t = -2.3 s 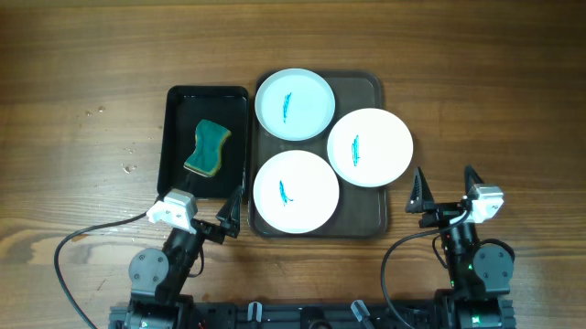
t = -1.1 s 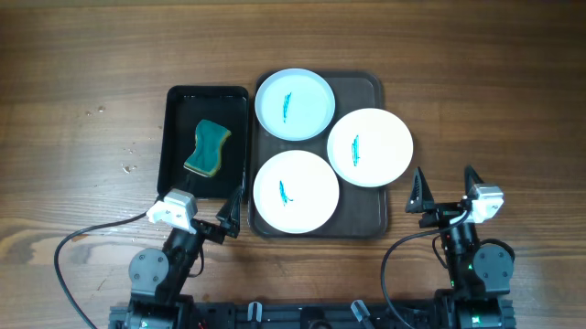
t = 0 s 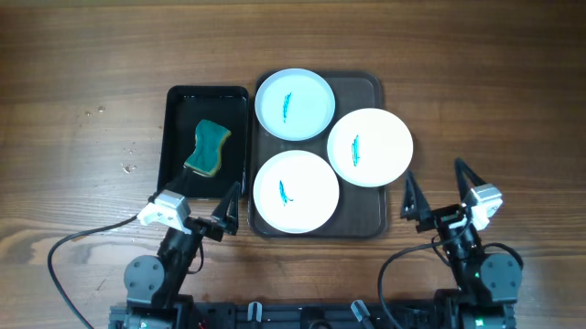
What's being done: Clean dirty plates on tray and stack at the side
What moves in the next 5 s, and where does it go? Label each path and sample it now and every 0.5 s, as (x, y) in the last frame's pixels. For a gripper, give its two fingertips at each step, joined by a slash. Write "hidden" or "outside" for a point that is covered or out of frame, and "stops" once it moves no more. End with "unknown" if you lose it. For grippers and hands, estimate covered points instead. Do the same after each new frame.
robot's left gripper: (190, 168)/(233, 181) (175, 129)/(224, 124) (180, 153)/(219, 139) (213, 167)/(213, 167) (201, 139)/(223, 134) (188, 141)/(222, 134) (207, 159)/(208, 159) (196, 144)/(219, 135) (196, 160)/(226, 150) (212, 160)/(213, 160) (200, 117)/(200, 117)
robot's right gripper: (407, 172)/(454, 159) (414, 112)/(465, 106) (363, 143)/(389, 144) (359, 145)/(388, 145) (359, 143)/(388, 143) (360, 142)/(389, 143) (364, 153)/(392, 155) (363, 152)/(390, 153) (364, 161)/(386, 163) (364, 168)/(391, 171) (338, 183)/(353, 183)

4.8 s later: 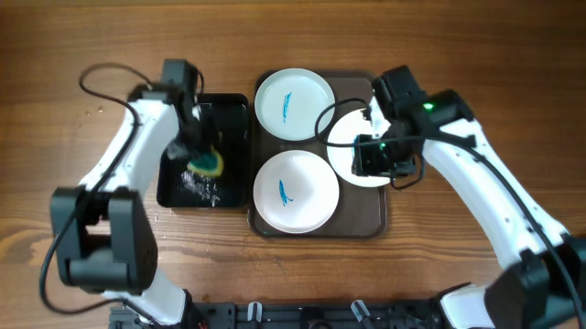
green and yellow sponge: (206, 155) (208, 135) (233, 138) (304, 173) (288, 177) (309, 173) (292, 183) (289, 173) (305, 173) (298, 186) (282, 175)
pinkish white plate: (296, 192) (296, 192) (302, 182) (306, 180) (304, 180) (311, 174) (305, 176) (309, 171) (317, 168) (308, 171) (307, 168)
cream white plate: (370, 147) (370, 147) (376, 140) (379, 136) (379, 136) (389, 129) stops
pale blue plate: (295, 104) (295, 104) (295, 104) (295, 103) (294, 102) (292, 96) (292, 96) (292, 94) stops
robot's left gripper: (206, 147)/(206, 147) (205, 129)/(206, 129) (231, 130)/(232, 130) (307, 164)/(307, 164) (286, 170)/(286, 170) (325, 170)/(325, 170) (283, 182)/(283, 182) (292, 161)/(292, 161) (332, 175)/(332, 175) (296, 180)/(296, 180) (278, 168)/(278, 168)
robot's right gripper: (353, 171)/(372, 172) (329, 188)/(341, 186) (343, 183)/(344, 183) (347, 182)/(348, 182) (346, 181)/(346, 181) (353, 180)/(353, 180) (346, 181)/(346, 181) (351, 180)/(352, 180) (359, 178)/(360, 178) (348, 180)/(349, 180) (347, 182)/(347, 182)

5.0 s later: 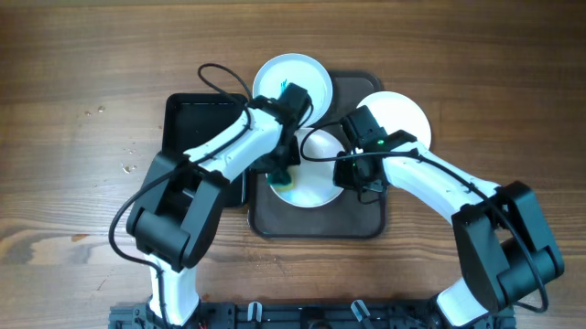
green and yellow sponge: (282, 175) (316, 174) (315, 184) (287, 181) (247, 162) (211, 157) (210, 170) stops
pinkish white plate: (307, 168) (319, 163) (314, 167) (307, 172) (306, 177) (307, 180) (302, 174) (286, 153) (248, 121) (202, 101) (206, 93)
robot's left gripper: (278, 168)/(278, 168) (327, 172)/(327, 172) (330, 184)/(331, 184) (269, 177)/(270, 177) (251, 132)/(251, 132) (202, 162)/(219, 155) (152, 145)/(193, 121) (119, 155)/(159, 123) stops
robot's right gripper: (347, 182)/(347, 182) (358, 177)/(359, 177) (357, 178)/(358, 178) (344, 182)/(345, 182) (349, 182)/(350, 182) (347, 178)/(347, 178) (354, 175)/(354, 175) (348, 145)/(349, 145) (291, 101)/(291, 101) (240, 76)/(240, 75) (229, 75)/(229, 75)

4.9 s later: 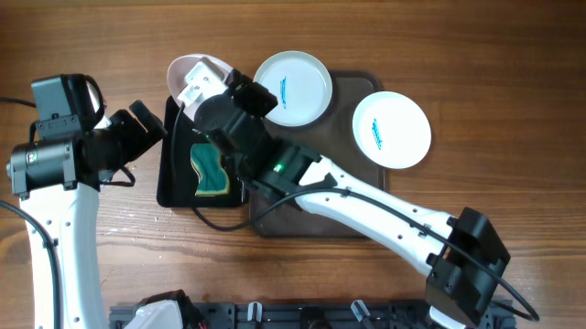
pinkish white plate: (206, 94) (208, 90) (215, 86) (221, 91) (237, 102) (369, 77) (466, 96) (483, 147) stops
cream white plate: (391, 130) (391, 130) (391, 130) (391, 130) (391, 130) (391, 130) (391, 130) (391, 130) (391, 130) (380, 129) (342, 137)
robot's right gripper: (234, 73)/(234, 73) (229, 66)/(229, 66) (231, 61)/(232, 61) (235, 67)/(235, 67) (268, 68)/(268, 68) (414, 51)/(415, 51) (537, 153)/(537, 153) (497, 142)/(512, 156) (414, 113)/(431, 114) (422, 138)/(422, 138) (369, 133)/(369, 133)

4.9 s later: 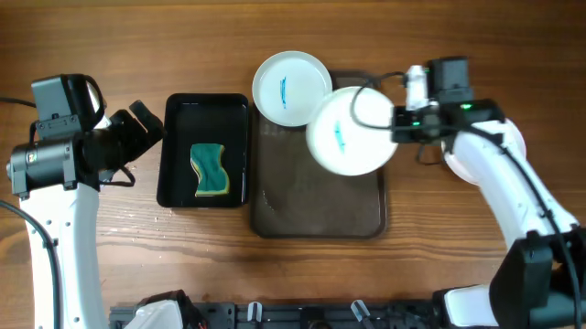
green and yellow sponge: (210, 170) (210, 170) (210, 170) (210, 170) (211, 173) (209, 177) (208, 178) (210, 176) (214, 162) (218, 148) (239, 139)
cream white plate: (353, 131) (299, 164) (306, 164) stops
robot's left gripper: (119, 155)/(159, 123) (119, 155)/(159, 123) (119, 155)/(159, 123) (181, 172)/(219, 151) (219, 193)/(219, 193) (201, 166)/(228, 156) (201, 166)/(215, 162) (211, 174)/(212, 174) (205, 153)/(205, 153) (210, 139)/(210, 139) (261, 121)/(261, 121)
robot's right gripper: (396, 126)/(396, 126) (340, 156)/(340, 156) (347, 166)/(354, 166) (357, 140)/(373, 140) (358, 139)/(373, 139) (357, 140)/(373, 140) (358, 140)/(372, 140) (358, 141)/(372, 141) (359, 141)/(377, 139) (346, 158)/(359, 157) (348, 161)/(349, 161)

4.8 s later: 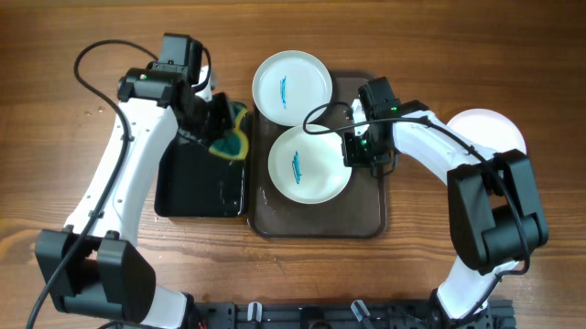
green and yellow sponge: (230, 134) (257, 149) (284, 164) (285, 168) (285, 175) (325, 182) (299, 178) (290, 167) (296, 156) (317, 166) (273, 168)
cream white plate: (310, 164) (309, 164) (307, 164) (309, 166) (309, 170) (317, 167) (306, 161) (307, 154) (315, 148) (319, 152) (315, 158)
pale blue plate: (292, 89) (292, 89) (292, 89) (292, 86) (292, 86) (292, 86) (292, 83) (292, 79) stops
robot's left gripper: (231, 128)/(232, 128) (311, 159)/(311, 159) (281, 160)/(281, 160) (318, 165)/(318, 165) (282, 171)/(282, 171) (338, 181)/(338, 181) (298, 179)/(298, 179) (264, 163)/(265, 163) (302, 154)/(302, 154) (327, 162)/(328, 162) (281, 154)/(281, 154)

